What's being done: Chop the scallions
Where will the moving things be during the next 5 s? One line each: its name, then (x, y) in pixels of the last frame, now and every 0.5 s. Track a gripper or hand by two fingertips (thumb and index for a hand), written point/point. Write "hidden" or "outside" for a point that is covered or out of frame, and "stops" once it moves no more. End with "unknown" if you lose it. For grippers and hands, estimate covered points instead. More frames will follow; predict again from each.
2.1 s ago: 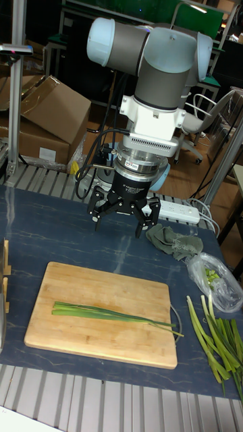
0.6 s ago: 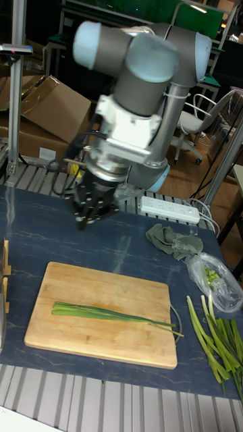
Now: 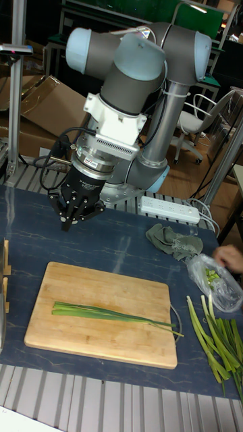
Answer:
black two-finger gripper: (63, 230)/(67, 231) (63, 229)/(67, 230) (62, 228)/(66, 229) (62, 228)/(65, 229) (49, 233)/(55, 235) (20, 249)/(32, 251) (7, 253)/(21, 257) (0, 261)/(13, 266) (0, 268)/(9, 274) (0, 274)/(5, 279) (0, 278)/(2, 280)

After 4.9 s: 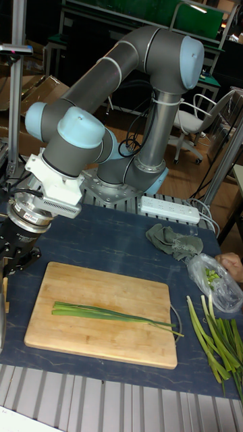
steel kitchen knife: (2, 300) (1, 301) (0, 303) (6, 293) (33, 281) (60, 270) (61, 280) (57, 282) (54, 284) (55, 294) (58, 313)
black two-finger gripper: (0, 278)/(2, 280) (0, 277)/(1, 279) (0, 277)/(0, 278) (5, 266)/(6, 267) (31, 253)/(33, 254) (57, 240)/(61, 241) (59, 249)/(63, 249) (61, 251)/(65, 251) (60, 253)/(65, 253) (60, 261)/(65, 262) (62, 278)/(66, 279)

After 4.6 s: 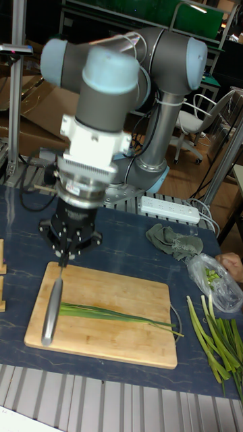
steel kitchen knife: (55, 301) (58, 316) (61, 331) (60, 340) (62, 334) (63, 328) (65, 328) (65, 328) (64, 329) (64, 330) (65, 334)
black two-finger gripper: (60, 266)/(65, 267) (62, 281)/(66, 282) (64, 296)/(68, 297) (62, 306)/(66, 306) (63, 302)/(67, 303) (64, 299)/(68, 300) (65, 299)/(69, 300) (65, 300)/(69, 301) (65, 301)/(69, 301) (65, 302)/(69, 302) (65, 305)/(69, 305)

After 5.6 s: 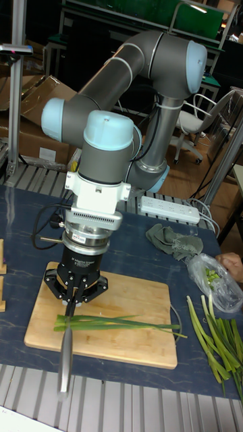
steel kitchen knife: (67, 348) (69, 352) (70, 355) (72, 348) (73, 339) (74, 334) (73, 332) (75, 338) (77, 346) (80, 354) (81, 343)
trimmed green scallion stalks: (114, 324) (114, 325) (115, 327) (116, 325) (118, 322) (119, 320) (120, 320) (120, 324) (121, 329) (122, 334) (122, 334)
black two-finger gripper: (67, 316)/(71, 317) (68, 319)/(72, 319) (69, 321)/(73, 322) (71, 315)/(75, 316) (73, 306)/(77, 307) (73, 303)/(77, 303) (73, 302)/(77, 302) (74, 307)/(79, 307) (76, 313)/(81, 314) (78, 320)/(82, 321) (79, 308)/(83, 309)
human hand (farther from the camera) on the right: (216, 259)/(222, 267) (216, 259)/(222, 267) (216, 259)/(222, 267) outside outside outside outside outside outside (218, 251)/(223, 261) (215, 249)/(220, 259)

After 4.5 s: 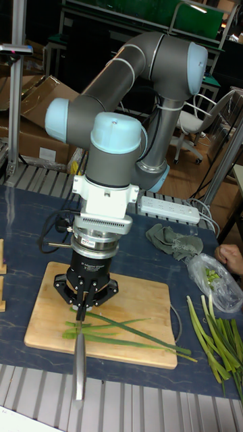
steel kitchen knife: (80, 354) (81, 343) (82, 331) (84, 322) (87, 321) (90, 320) (93, 318) (98, 317) (91, 322) (84, 328) (78, 333)
trimmed green scallion stalks: (122, 334) (122, 334) (122, 334) (122, 334) (122, 334) (122, 334) (122, 330) (122, 325) stops
black two-finger gripper: (78, 320)/(82, 321) (79, 308)/(83, 309) (79, 297)/(83, 297) (80, 287)/(84, 288) (83, 286)/(87, 287) (86, 285)/(90, 286) (90, 284)/(94, 285) (95, 283)/(99, 284) (88, 290)/(93, 290) (82, 296)/(87, 297) (77, 302)/(81, 302)
human hand (nearer the camera) on the left: outside outside outside outside outside (117, 308)/(101, 341) (113, 310)/(101, 332) (107, 313)/(102, 320) (151, 307)/(144, 316) (195, 300)/(187, 312) (221, 297)/(212, 309)
human hand (farther from the camera) on the right: (218, 251)/(223, 261) (215, 249)/(220, 259) (212, 246)/(217, 257) (210, 245)/(215, 256) (210, 245)/(215, 256) (210, 245)/(216, 256) (210, 245)/(216, 256) (210, 245)/(216, 256) (209, 245)/(215, 256) stops

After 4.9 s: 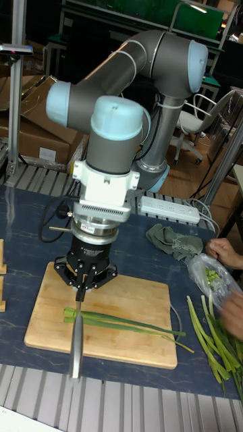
steel kitchen knife: (78, 333) (77, 336) (76, 340) (75, 343) (74, 343) (75, 340) (75, 338) (75, 338) (75, 336) (78, 331) (81, 329)
black two-finger gripper: (77, 301)/(82, 302) (77, 304)/(81, 305) (76, 308)/(80, 308) (75, 311)/(79, 312) (75, 311)/(79, 312) (75, 309)/(79, 309) (74, 306)/(79, 307) (74, 307)/(78, 307) (75, 305)/(79, 305) (77, 299)/(81, 300) (80, 297)/(85, 297)
human hand (nearer the camera) on the left: (230, 295)/(221, 308) (187, 302)/(179, 313) (143, 308)/(137, 318) (100, 315)/(95, 322) stops

